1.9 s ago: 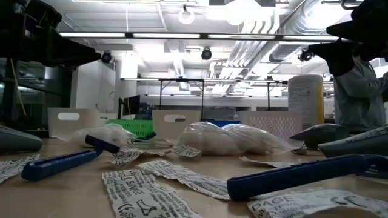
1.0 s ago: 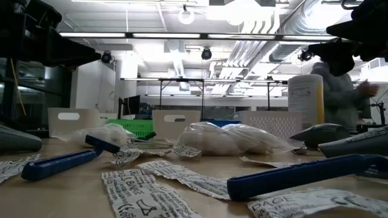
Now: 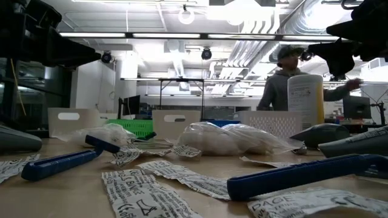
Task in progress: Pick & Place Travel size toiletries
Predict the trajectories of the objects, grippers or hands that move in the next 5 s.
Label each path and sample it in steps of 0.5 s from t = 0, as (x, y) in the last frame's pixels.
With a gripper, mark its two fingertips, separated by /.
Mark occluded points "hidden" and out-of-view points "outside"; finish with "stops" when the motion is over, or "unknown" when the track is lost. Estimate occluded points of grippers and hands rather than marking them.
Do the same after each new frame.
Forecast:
robot's right gripper: (326, 33)/(309, 48) (326, 34)/(309, 43) (326, 25)/(309, 41) outside/(311, 21) (313, 23)/(302, 40) (292, 30)/(288, 45) (268, 42)/(268, 57) outside/(242, 27) (252, 28)/(252, 54) (257, 47)/(265, 64) (264, 76)/(279, 86)

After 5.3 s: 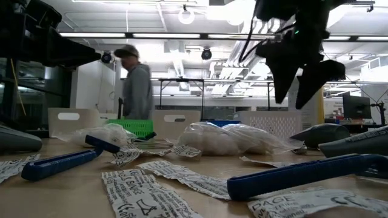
gray toiletry tube: (321, 136) (321, 136) (321, 136) (322, 136) (323, 136) (325, 136) (276, 100) (264, 91) (269, 108) hidden hidden
robot's right gripper: (280, 106)/(299, 109) (291, 115)/(310, 112) (298, 125)/(317, 121) (294, 137)/(324, 132) (305, 150)/(327, 148) (305, 147)/(320, 146) (258, 99)/(268, 100) (257, 96)/(259, 93) (264, 117)/(263, 112) (268, 120)/(266, 114) (276, 102)/(279, 99)

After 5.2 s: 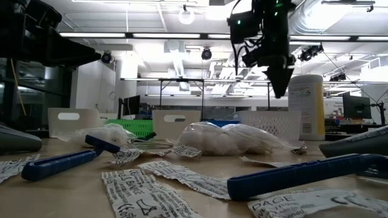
gray toiletry tube: (363, 145) (363, 145) (363, 145) (363, 145) (363, 145) (358, 138) (336, 107) (314, 75) (293, 77) (273, 86) (262, 100)
robot's right gripper: (284, 97)/(287, 95) (310, 84)/(314, 84) (366, 58)/(355, 75) outside outside outside outside (346, 85)/(349, 89) (280, 94)/(283, 91) (273, 98)/(273, 92) (270, 107)/(270, 102)

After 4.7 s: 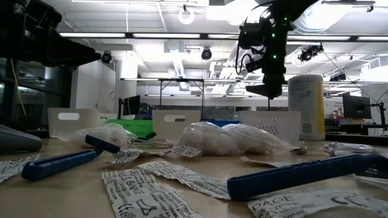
gray toiletry tube: (264, 90) (261, 106) (262, 108) (263, 108) hidden hidden hidden hidden hidden hidden hidden
robot's left gripper: (100, 59)/(94, 55) (100, 59)/(94, 55) (100, 59)/(94, 55) (100, 59)/(94, 55) (100, 59)/(94, 55) (101, 63)/(98, 58) (90, 74)/(92, 65) (19, 107)/(24, 105) outside outside outside
robot's right gripper: (273, 99)/(273, 94) (272, 114)/(271, 108) (274, 115)/(273, 109) (277, 116)/(275, 109) (278, 109)/(280, 103) (270, 73)/(274, 76) (274, 71)/(278, 73) (318, 72)/(314, 77) outside/(377, 80) outside outside

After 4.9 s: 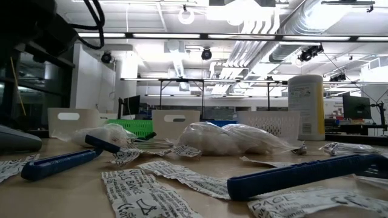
gray toiletry tube: (16, 140) (16, 140) (17, 140) (19, 137) (92, 88) (167, 78) (201, 80) (213, 69) (220, 62) stops
robot's left gripper: outside outside outside outside (78, 99)/(88, 101) (168, 80)/(177, 86) (211, 99)/(215, 99) (222, 80)/(227, 77) (226, 71)/(231, 66) (226, 70)/(231, 66) (225, 73)/(231, 69)
robot's right gripper: outside outside outside outside (350, 58)/(335, 68) (265, 90)/(266, 92) (230, 87)/(230, 91) (223, 52)/(220, 62) (222, 40)/(218, 51) (211, 41)/(205, 51) (207, 41)/(203, 47)

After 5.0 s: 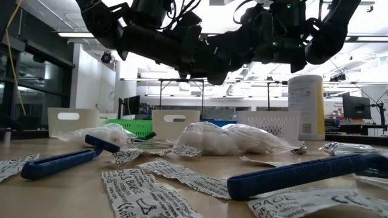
gray toiletry tube: (220, 62) (220, 64) (220, 71) (225, 79) (248, 90) (253, 102) hidden hidden hidden hidden hidden
robot's left gripper: (225, 73)/(231, 69) (224, 75)/(230, 71) (221, 78)/(228, 75) (199, 86)/(211, 86) (164, 91)/(177, 95) (153, 95)/(165, 97) (151, 94)/(164, 94) (128, 96)/(141, 95) (119, 126)/(130, 131) (117, 136)/(128, 137) (111, 145)/(122, 148)
robot's right gripper: (207, 41)/(203, 47) (206, 46)/(203, 53) (207, 53)/(205, 60) (210, 66)/(211, 72) (241, 83)/(247, 83) (242, 98)/(249, 100) (241, 96)/(251, 98) (245, 84)/(254, 89) (247, 82)/(256, 85) stops

